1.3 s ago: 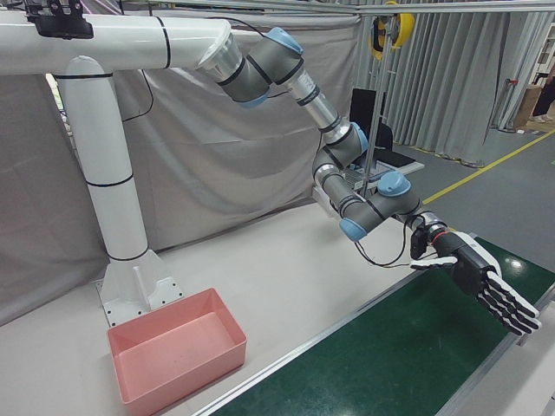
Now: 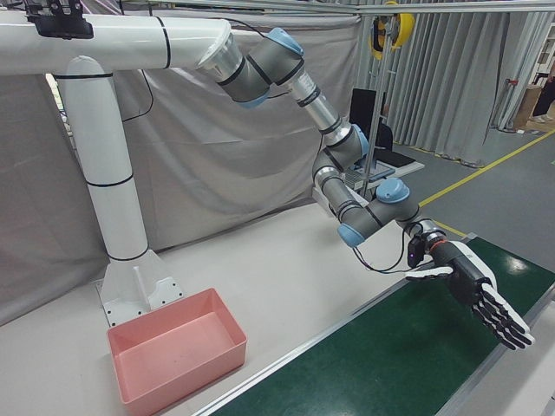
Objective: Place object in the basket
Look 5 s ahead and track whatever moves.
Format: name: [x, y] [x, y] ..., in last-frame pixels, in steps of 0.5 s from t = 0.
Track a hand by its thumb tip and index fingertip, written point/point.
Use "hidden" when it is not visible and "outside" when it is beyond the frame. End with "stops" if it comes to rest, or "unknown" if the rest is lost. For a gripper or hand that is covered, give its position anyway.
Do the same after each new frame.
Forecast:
orange drink bottle with yellow cap: hidden hidden hidden hidden hidden hidden hidden hidden [260, 410] [303, 395] [327, 379]
five-fingered robot hand: [407, 276]/[529, 330] [400, 275]/[523, 330] [395, 275]/[519, 330] [394, 274]/[516, 329] [392, 280]/[512, 337] [390, 284]/[509, 343] [389, 284]/[508, 343] [389, 284]/[508, 343] [384, 287]/[503, 348] [367, 296]/[482, 366] [353, 304]/[463, 380]

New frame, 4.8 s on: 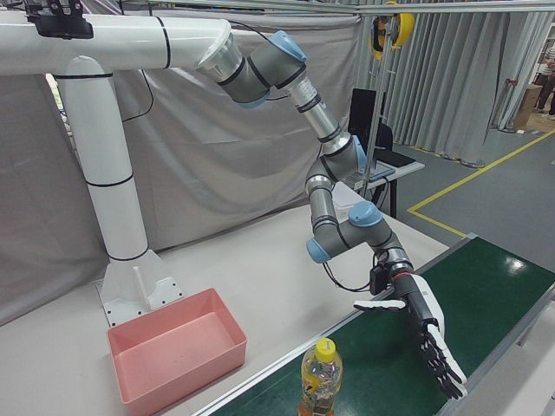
orange drink bottle with yellow cap: [320, 384] [335, 375] [351, 362] [369, 339] [387, 317] [341, 307] [285, 299] [229, 291] [197, 293] [185, 279] [186, 287]
five-fingered robot hand: [355, 304]/[465, 380] [351, 303]/[462, 379] [351, 303]/[451, 370] [358, 305]/[423, 342] [366, 307]/[394, 314] [318, 299]/[336, 304] [262, 288]/[273, 297] [205, 278]/[210, 290] [176, 277]/[176, 294] [165, 251]/[149, 295] [158, 239]/[138, 300]

